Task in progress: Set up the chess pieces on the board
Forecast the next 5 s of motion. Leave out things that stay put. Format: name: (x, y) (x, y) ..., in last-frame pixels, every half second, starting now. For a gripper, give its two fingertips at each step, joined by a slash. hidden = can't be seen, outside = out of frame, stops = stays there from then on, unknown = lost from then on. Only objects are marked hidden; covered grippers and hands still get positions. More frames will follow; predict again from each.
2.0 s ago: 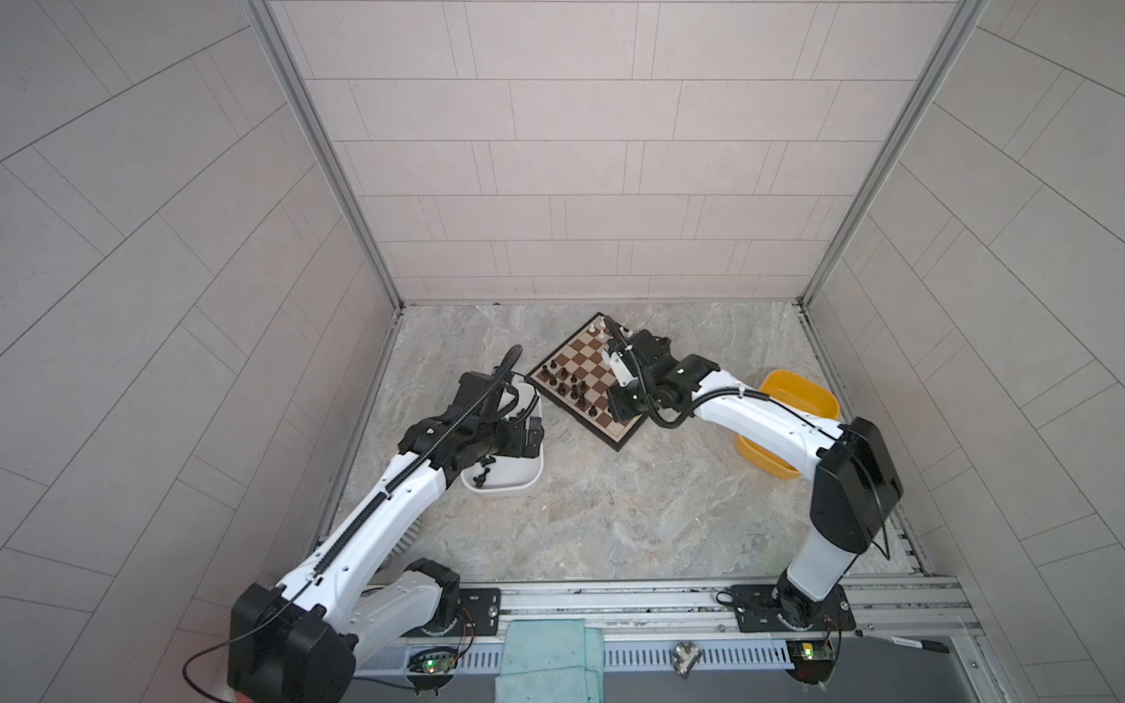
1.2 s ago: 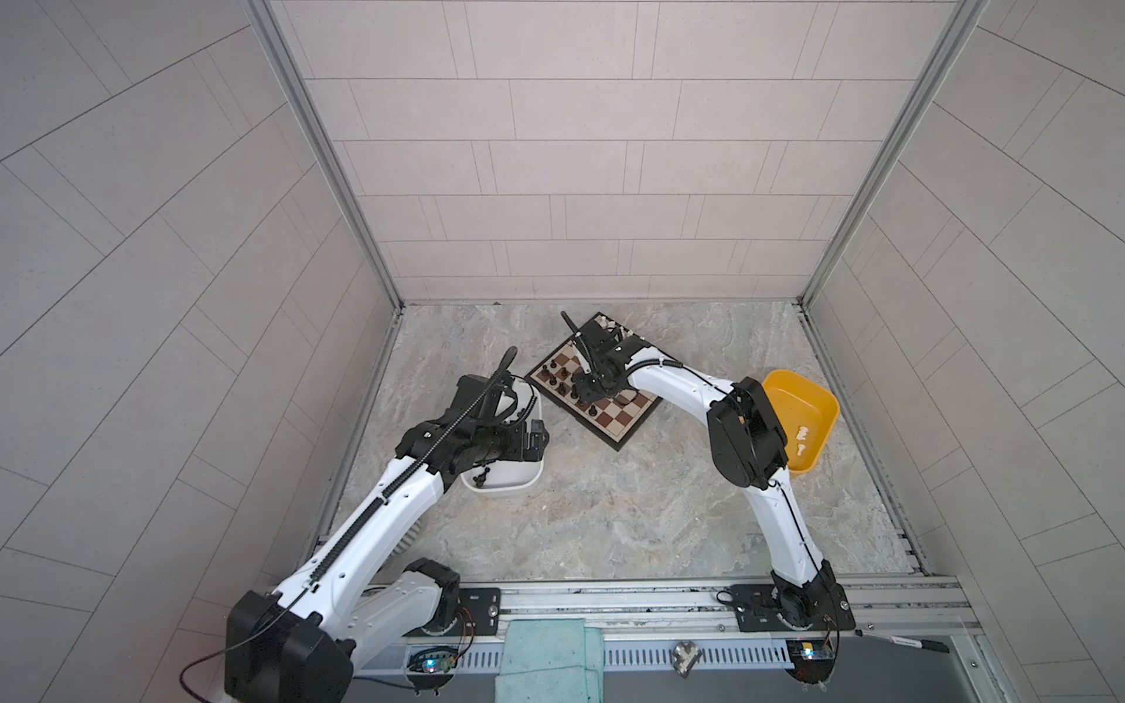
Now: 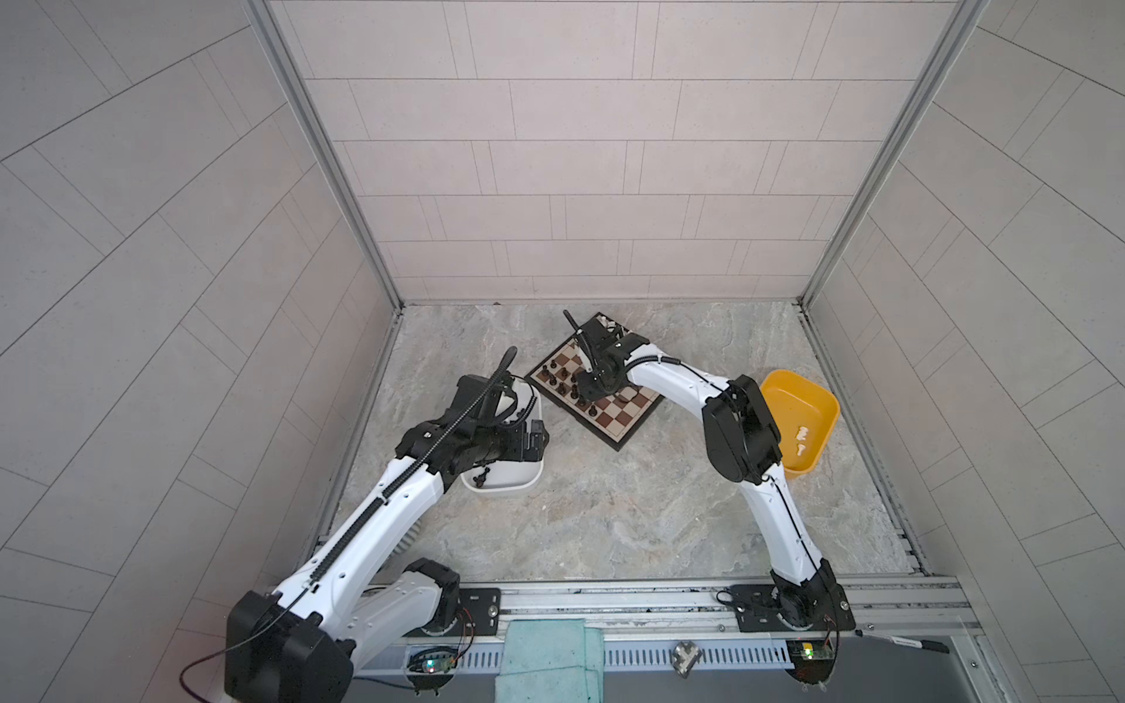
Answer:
left gripper: (545, 445)/(545, 431) (534, 443)/(534, 429) (510, 422)/(529, 420) (509, 412)/(527, 413) (513, 415)/(526, 415) (515, 413)/(522, 413) (517, 406)/(524, 406) (551, 403)/(550, 397) (565, 406)/(563, 400) (577, 408)/(573, 402) (575, 413)/(571, 406)
right gripper: (584, 397)/(578, 390) (594, 395)/(589, 385) (657, 399)/(647, 381) (683, 422)/(664, 397) (679, 422)/(658, 399) (678, 422)/(657, 399) (670, 412)/(649, 391) (636, 396)/(619, 379) (605, 405)/(594, 389) (580, 413)/(573, 397) (577, 411)/(573, 404)

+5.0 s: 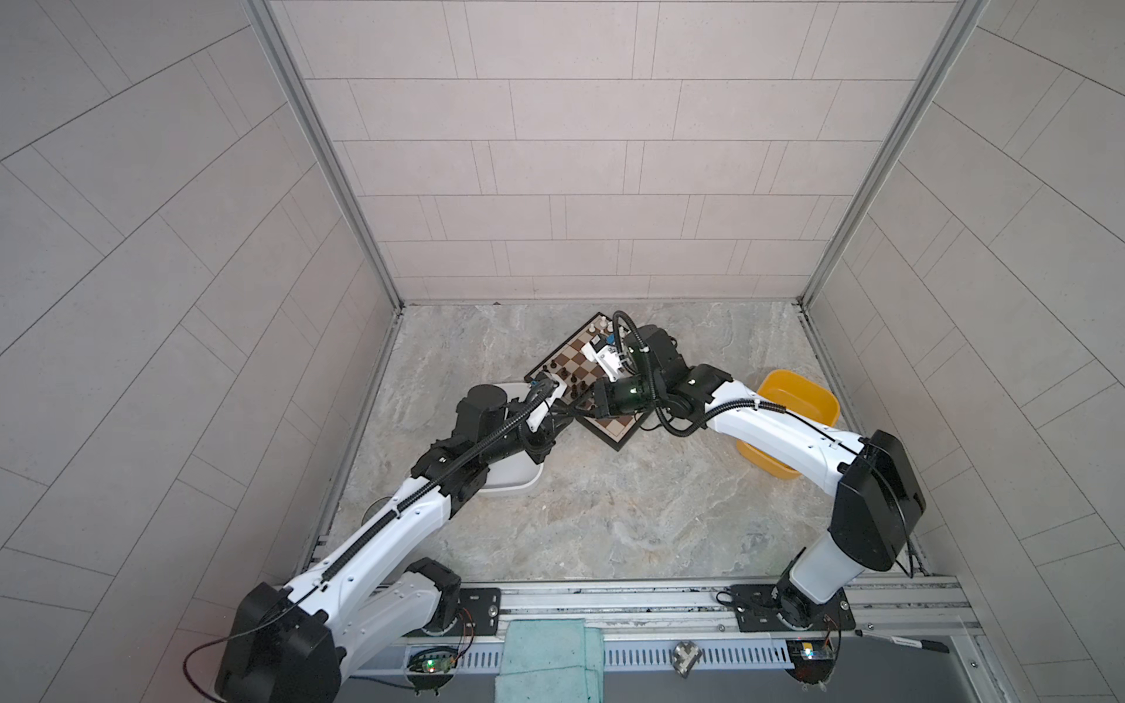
left gripper: (575, 413)/(571, 406) (566, 427)/(564, 404) (558, 421)/(558, 404) (557, 424)/(560, 412) (556, 436)/(565, 431) (551, 428)/(569, 426) (551, 422)/(571, 420) (557, 419)/(566, 419) (562, 423)/(570, 421) (586, 421)/(591, 418) (613, 423)/(614, 418)
right gripper: (577, 411)/(573, 404) (571, 404)/(568, 399) (584, 404)/(579, 395) (607, 414)/(599, 403) (636, 416)/(624, 404) (651, 415)/(637, 403) (661, 417)/(645, 404) (664, 417)/(647, 404) (663, 417)/(645, 404) (655, 420)/(641, 407) (645, 424)/(635, 410)

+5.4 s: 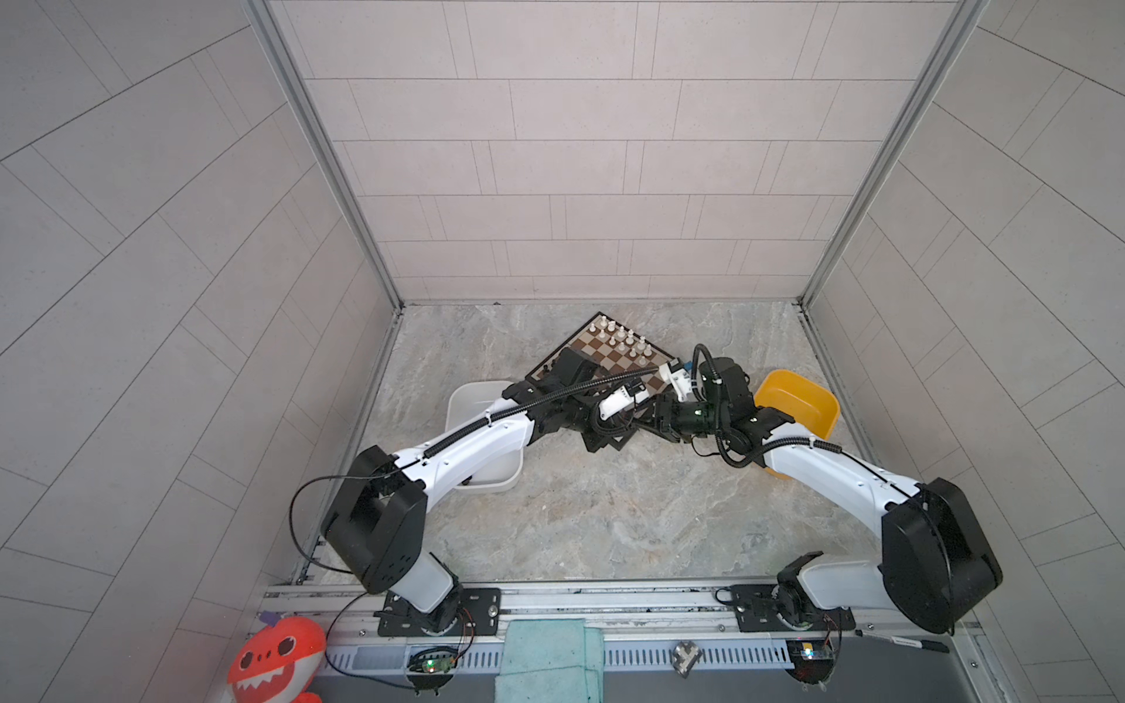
left gripper: (633, 424)/(631, 418) (633, 422)/(631, 416) (633, 420)/(631, 414) (633, 418)/(631, 411) (634, 418)/(630, 406) (627, 419)/(622, 405) (614, 421)/(611, 406) (581, 422)/(582, 406) (557, 427)/(555, 412) stops

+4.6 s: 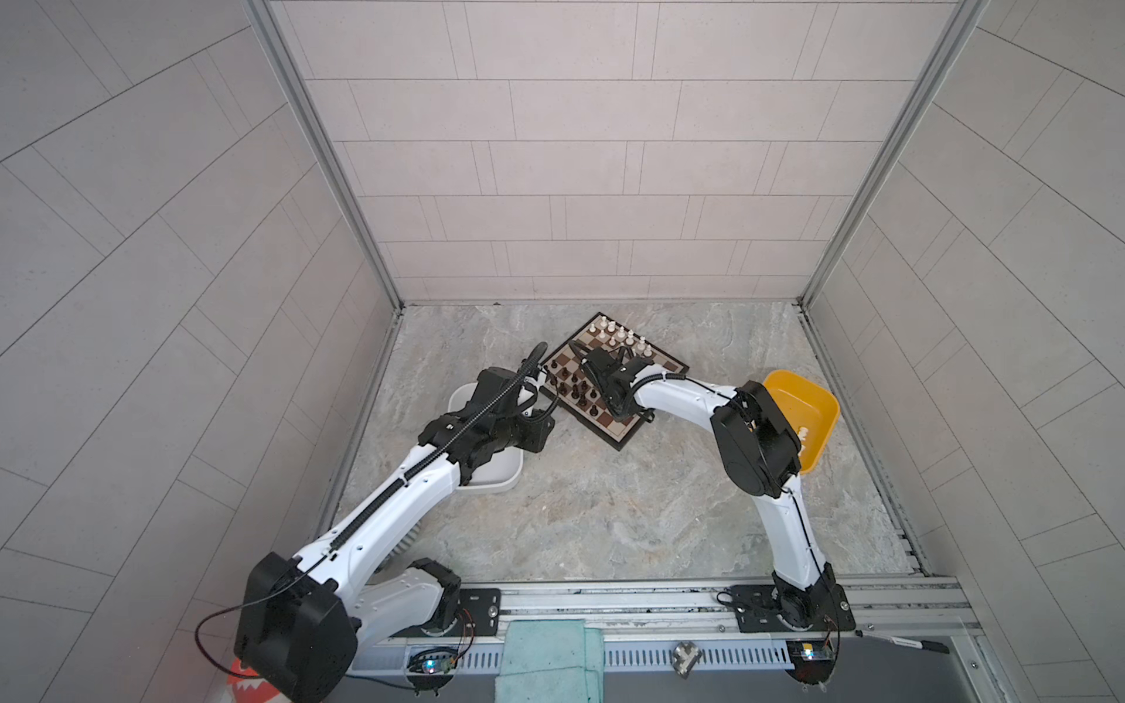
left gripper: (552, 429)/(548, 415) (552, 429)/(548, 415) (552, 429)/(548, 415) (554, 430)/(550, 416) (558, 432)/(554, 418) (560, 434)/(557, 420) (559, 432)/(555, 418) (557, 431)/(554, 417) (572, 406)/(569, 392) (602, 392)/(594, 378) (616, 396)/(608, 381)
right gripper: (621, 420)/(615, 417) (626, 413)/(621, 408) (632, 405)/(627, 399) (643, 395)/(637, 390) (641, 399)/(636, 394) (639, 402)/(634, 397) (638, 400)/(633, 394) (636, 397)/(631, 392) (642, 390)/(639, 384) (631, 402)/(628, 397) (620, 401)/(617, 396)

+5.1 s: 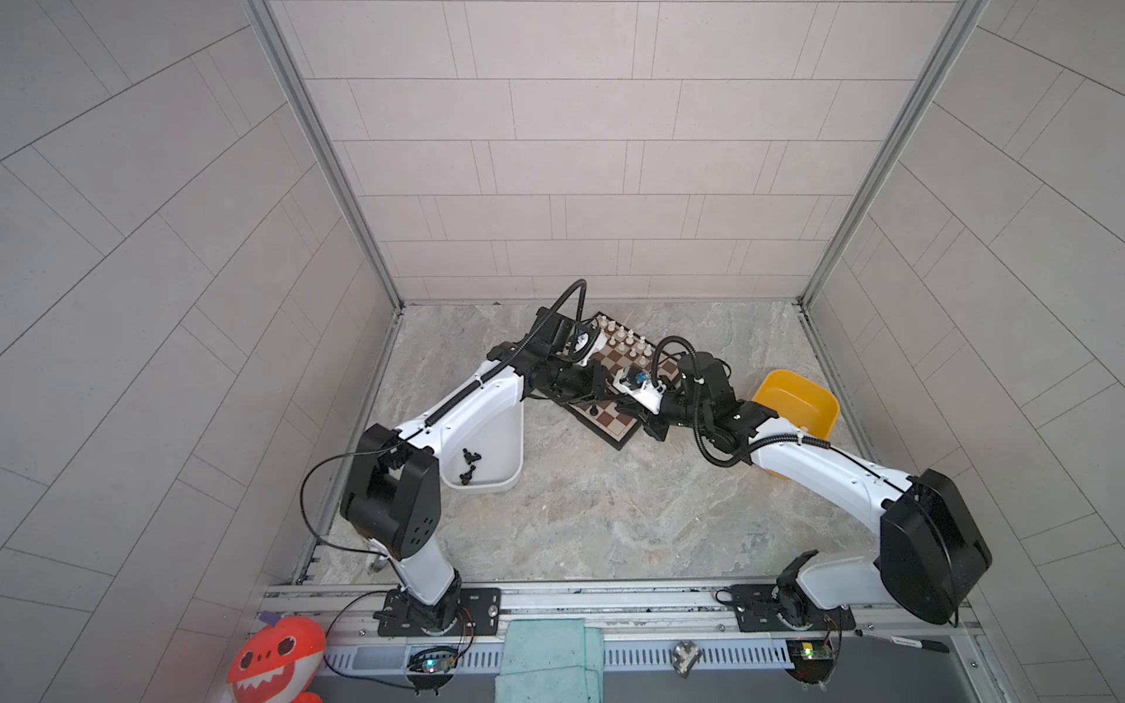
left gripper: (617, 397)/(610, 381) (617, 394)/(613, 387) (613, 392)/(610, 387) (606, 383)/(608, 376) (607, 394)/(614, 393) (598, 399)/(606, 399) (595, 402)/(606, 403) (594, 402)/(609, 404) (550, 419)/(567, 419) (495, 441)/(512, 437) (462, 456)/(478, 451)
right gripper: (619, 401)/(615, 395) (619, 401)/(615, 394) (621, 406)/(613, 394) (678, 420)/(654, 381) (702, 412)/(684, 374) (701, 414)/(681, 377) (700, 413)/(681, 376) (701, 411)/(682, 375) (673, 416)/(654, 385) (637, 422)/(620, 399) (615, 425)/(599, 407)

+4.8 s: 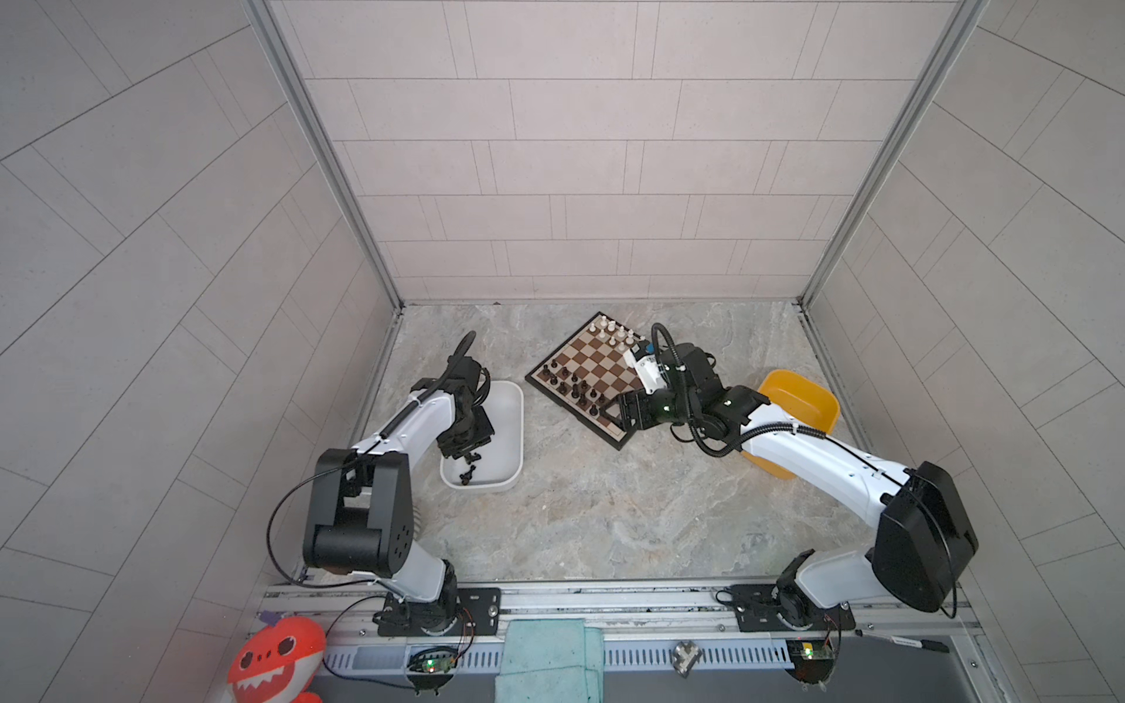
black chess piece: (468, 455) (468, 455) hidden hidden hidden (608, 394) (611, 394) (612, 395) (612, 395) (615, 390) hidden
left gripper: (462, 453)/(480, 448) (462, 459)/(475, 455) (475, 445)/(482, 441) (489, 434)/(496, 431) (544, 390)/(544, 385) (598, 394)/(596, 387) (611, 397)/(609, 392) (612, 399)/(610, 393) (613, 403)/(609, 391) (581, 417)/(578, 405) (531, 435)/(531, 421)
right gripper: (615, 425)/(599, 408) (615, 424)/(599, 406) (624, 415)/(605, 399) (629, 411)/(610, 394) (648, 388)/(629, 367) (652, 392)/(633, 375) (628, 399)/(615, 386) (618, 399)/(610, 391) (614, 398)/(610, 392) (618, 391)/(615, 386) (626, 408)/(621, 402)

